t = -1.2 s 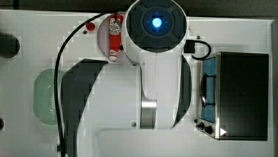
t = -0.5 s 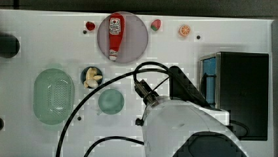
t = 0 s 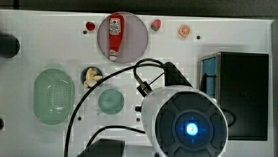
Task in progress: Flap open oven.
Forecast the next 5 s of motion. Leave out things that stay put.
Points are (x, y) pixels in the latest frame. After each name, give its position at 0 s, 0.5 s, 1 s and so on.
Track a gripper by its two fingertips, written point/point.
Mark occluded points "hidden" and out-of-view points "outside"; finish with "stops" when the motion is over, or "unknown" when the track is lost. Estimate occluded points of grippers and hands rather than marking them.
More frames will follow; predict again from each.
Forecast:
blue oven door with black handle: (208, 90) (208, 90) (208, 90) (208, 90) (208, 90) (208, 90) (206, 90) (200, 89) (194, 89) (188, 89) (184, 88)
gripper: (159, 108)/(152, 99) (172, 102)/(164, 96) (204, 95)/(195, 92) (222, 95)/(212, 93) (218, 93)/(211, 92) (216, 94)/(208, 93) (216, 94)/(209, 94) (211, 91)/(204, 91) (195, 88)/(189, 88) (172, 89)/(166, 90) (170, 91)/(164, 92)

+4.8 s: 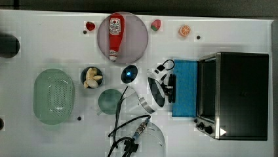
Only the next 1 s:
gripper: (170, 92)/(165, 93) (169, 89)/(164, 89) (161, 85)/(156, 84)

